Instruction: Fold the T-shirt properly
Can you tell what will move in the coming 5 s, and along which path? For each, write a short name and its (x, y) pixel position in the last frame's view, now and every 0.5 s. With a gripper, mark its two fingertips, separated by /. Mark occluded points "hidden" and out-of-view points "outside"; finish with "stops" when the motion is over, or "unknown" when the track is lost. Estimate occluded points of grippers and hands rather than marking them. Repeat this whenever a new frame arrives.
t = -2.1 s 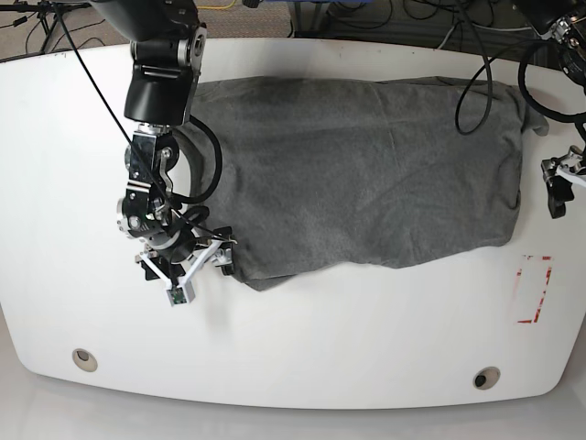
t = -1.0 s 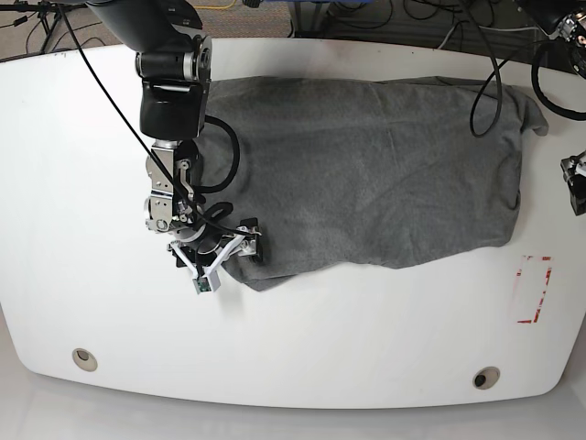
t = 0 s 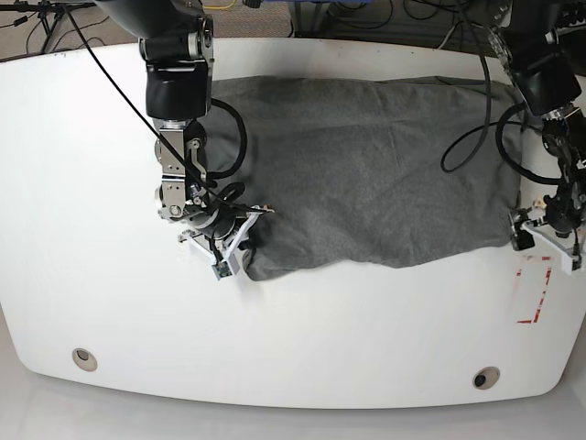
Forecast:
grey T-shirt: (353, 171) (353, 171) (353, 171) (355, 175) (355, 214) (357, 310) (382, 387) (379, 405) (314, 347) (265, 283) (254, 277)
robot's left gripper: (556, 240)/(518, 249) (531, 226)/(495, 235) (502, 225)/(493, 227) (502, 238)/(500, 238) (519, 308)/(518, 308) (554, 405)/(553, 405) outside outside (571, 340)/(570, 340) (540, 226)/(539, 226) (498, 209)/(497, 209)
robot's right gripper: (250, 246)/(248, 246) (250, 244)/(248, 245) (247, 251)/(245, 251) (238, 259)/(236, 260) (201, 311)/(199, 311) (159, 409)/(156, 409) outside outside (82, 335)/(80, 336) (110, 222)/(108, 222) (126, 202)/(124, 202)

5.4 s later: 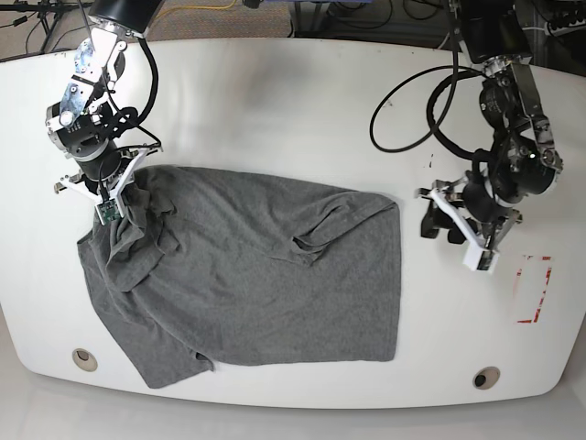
robot's left gripper: (444, 244)/(419, 239) (387, 261)/(349, 250) (352, 253)/(317, 239) (321, 244)/(288, 227) (305, 235)/(304, 235) (327, 248)/(326, 247) (366, 256)/(366, 256) (360, 254)/(342, 248) (352, 269)/(315, 261) (346, 262)/(310, 255) (330, 257)/(329, 257)
robot's right gripper: (127, 203)/(125, 203) (127, 203)/(125, 204) (127, 203)/(125, 203) (132, 207)/(130, 208) (132, 207)/(130, 208) (132, 212)/(130, 213) (132, 212)/(130, 213) (132, 213)/(130, 214) (132, 213)/(130, 214) (131, 217)/(129, 218) (131, 220)/(129, 221)

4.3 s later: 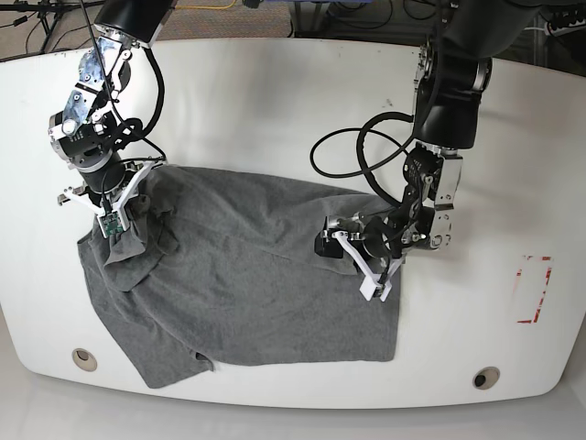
grey T-shirt: (245, 272) (245, 272) (245, 272) (246, 284) (254, 299) (279, 334) (304, 369) (337, 390) (332, 370) (318, 340) (307, 305)
robot's left gripper: (354, 259)/(318, 254) (339, 258)/(323, 255) (331, 260)/(330, 259) (361, 288)/(360, 288) (423, 324)/(422, 323) (496, 389)/(495, 389) outside outside outside outside (525, 373)/(524, 373)
robot's right gripper: (132, 217)/(130, 218) (131, 220)/(129, 221) (131, 220)/(129, 221) (130, 222)/(128, 223) (114, 271)/(112, 271) (76, 335)/(73, 335) (58, 422)/(56, 423) outside outside outside (70, 313)/(68, 314)

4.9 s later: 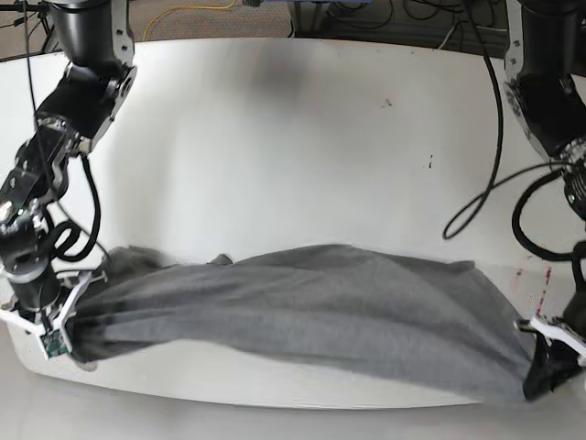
grey T-shirt: (307, 316) (308, 259) (311, 209) (318, 194) (326, 183) (329, 177) stops
robot's left gripper: (537, 400)/(536, 400) (517, 272)/(517, 272) (518, 199)/(518, 199) (539, 146)/(538, 146) (546, 122)/(546, 122) (560, 128)/(534, 126) (567, 173)/(540, 172) (558, 241)/(529, 239) (549, 266)/(520, 267) (552, 268)/(525, 272) (552, 266)/(525, 270)
robot's right gripper: (61, 340)/(59, 341) (90, 225)/(88, 225) (120, 168)/(118, 168) (129, 131)/(127, 132) (129, 119)/(127, 120) (150, 105)/(111, 115) (162, 134)/(122, 143) (155, 192)/(115, 198) (158, 224)/(121, 228) (165, 242)/(131, 243) (177, 249)/(145, 248)

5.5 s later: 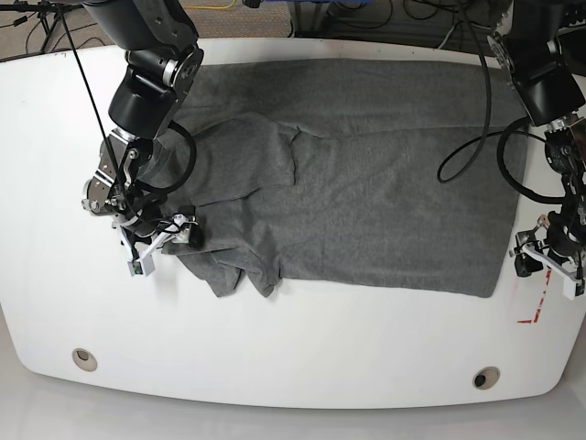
grey T-shirt: (331, 175) (331, 175) (331, 175) (331, 175) (331, 175) (330, 178) (331, 212) (334, 295) (337, 378) (339, 417) (320, 386)
robot's left gripper: (550, 271)/(524, 277) (536, 279)/(511, 285) (520, 266)/(490, 274) (505, 268)/(475, 276) (481, 274)/(472, 276) (479, 280)/(478, 281) (483, 323)/(481, 323) (505, 386)/(503, 386) outside outside outside
robot's right gripper: (195, 244)/(164, 243) (180, 239)/(178, 239) (180, 238)/(178, 238) (180, 238)/(178, 238) (180, 238)/(178, 238) (171, 243)/(169, 243) (144, 256)/(142, 256) (117, 322)/(114, 323) (70, 436)/(67, 436) outside (25, 408)/(23, 409)

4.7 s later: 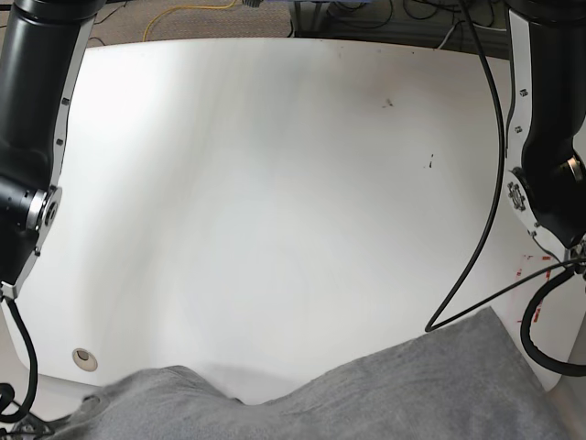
grey T-shirt: (339, 422) (307, 362) (300, 289) (304, 275) (307, 261) (309, 253) (309, 252) stops
robot's left gripper: outside (536, 432)/(534, 432) (516, 301)/(514, 301) (506, 213)/(504, 213) (514, 198)/(512, 198) (521, 222)/(519, 222) (513, 230)/(512, 230) (513, 225)/(498, 226) (534, 251)/(502, 252) (533, 227)/(499, 225) (541, 222)/(508, 222)
robot's right gripper: outside (41, 348)/(38, 349) (85, 243)/(82, 243) (98, 188)/(96, 189) (114, 165)/(111, 166) (117, 190)/(114, 191) (127, 192)/(125, 192) (138, 184)/(127, 187) (138, 200)/(89, 213) (135, 176)/(86, 182) (156, 165)/(112, 167)

